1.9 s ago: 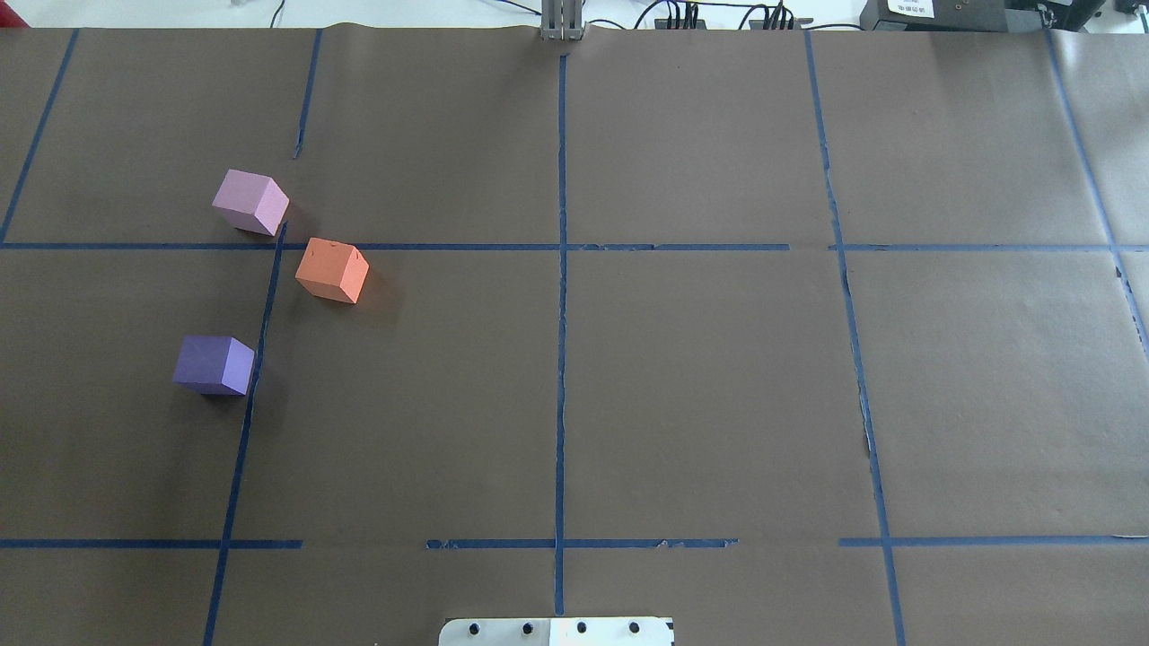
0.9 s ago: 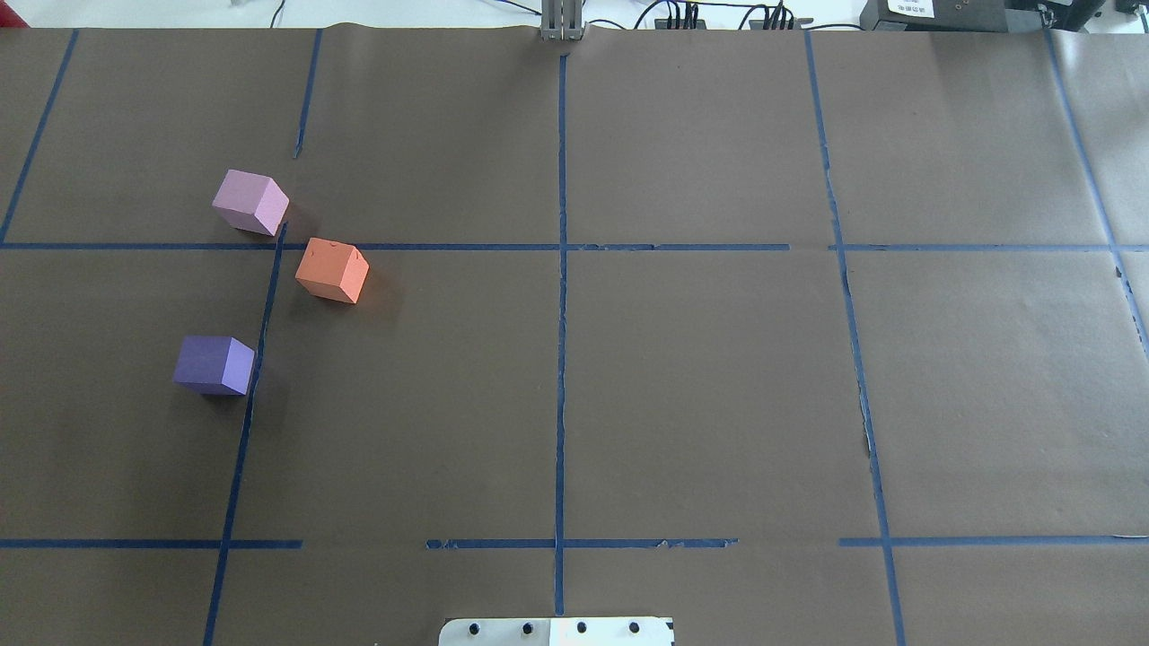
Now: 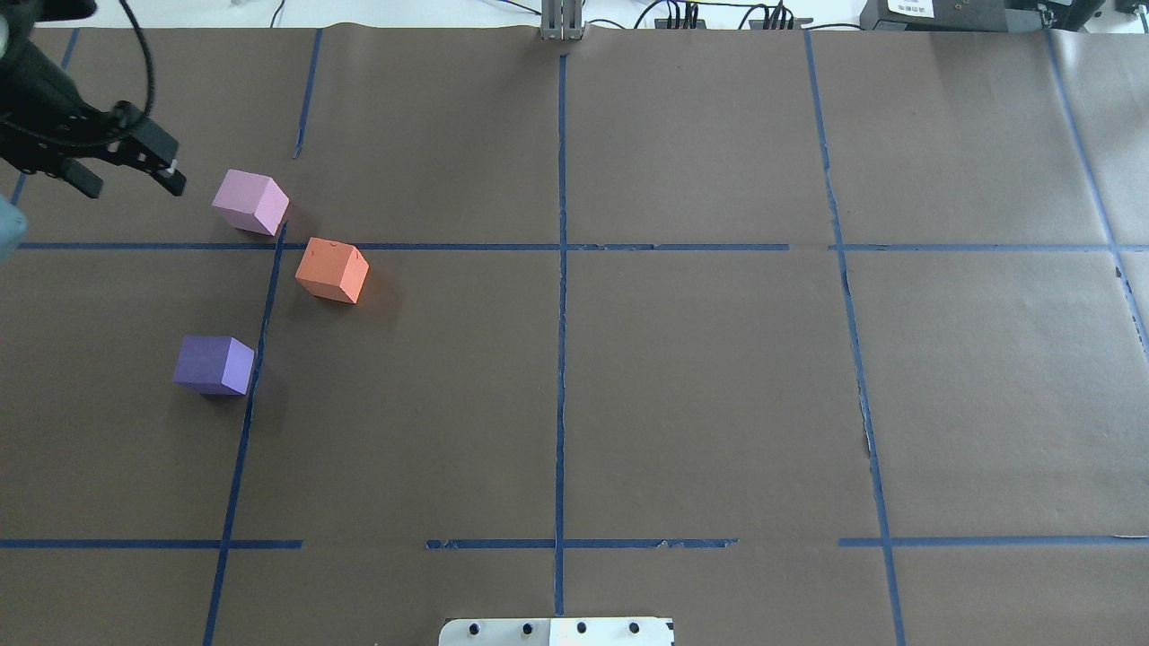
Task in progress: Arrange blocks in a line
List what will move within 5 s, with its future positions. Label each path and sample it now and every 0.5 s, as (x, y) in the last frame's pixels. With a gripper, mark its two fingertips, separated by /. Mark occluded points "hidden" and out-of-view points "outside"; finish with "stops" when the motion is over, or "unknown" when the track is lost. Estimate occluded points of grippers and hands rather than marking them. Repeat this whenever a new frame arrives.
orange block: (332, 271) (332, 271) (332, 271) (332, 271) (332, 271) (332, 271) (332, 271) (332, 271) (330, 266) (296, 244) (247, 228)
robot's left gripper: (105, 192)/(183, 191) (215, 230)/(286, 233) (252, 244)/(318, 250) (274, 253)/(339, 257) (280, 256)/(344, 260) (289, 264)/(352, 268) (297, 270)/(359, 274) (300, 268)/(360, 272) (314, 268)/(355, 271) (286, 237)/(325, 238) (202, 206)/(248, 209)

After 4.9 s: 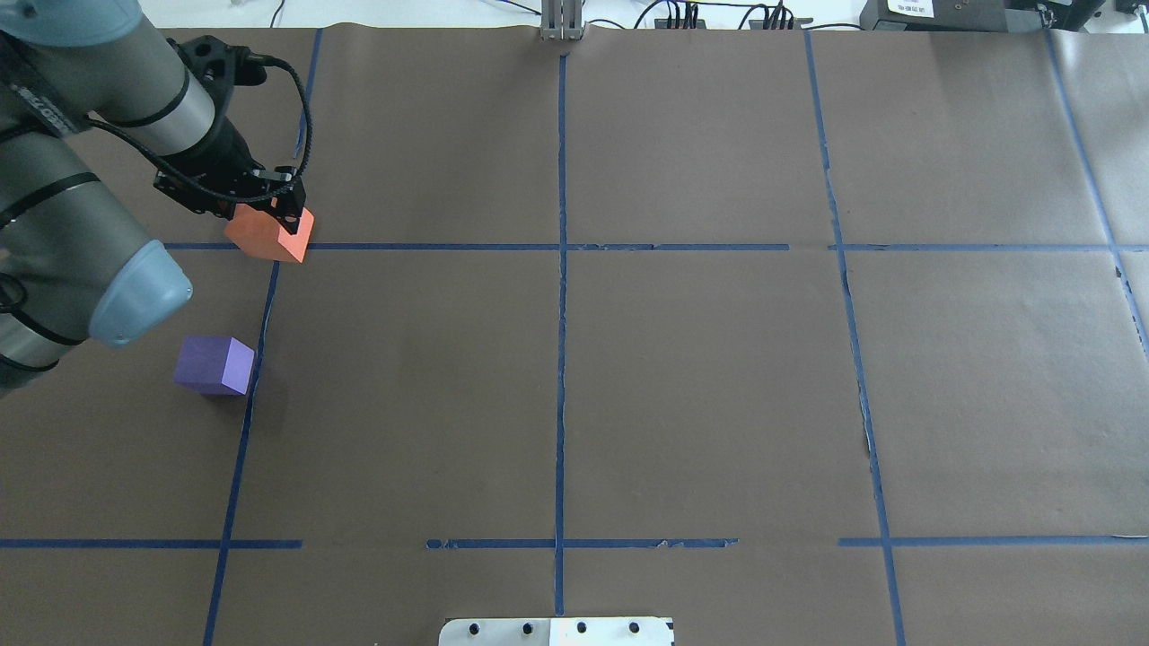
orange block: (271, 228) (181, 230) (109, 233) (183, 257) (219, 274) (226, 278) stops
robot's left gripper: (236, 219)/(280, 221) (88, 204)/(136, 210) (86, 229)/(132, 232) (165, 255)/(206, 254) (198, 279)/(237, 279) (207, 278)/(245, 278) (206, 278)/(243, 279) (203, 278)/(244, 279) (180, 263)/(244, 264) (123, 205)/(192, 207) outside/(21, 173)

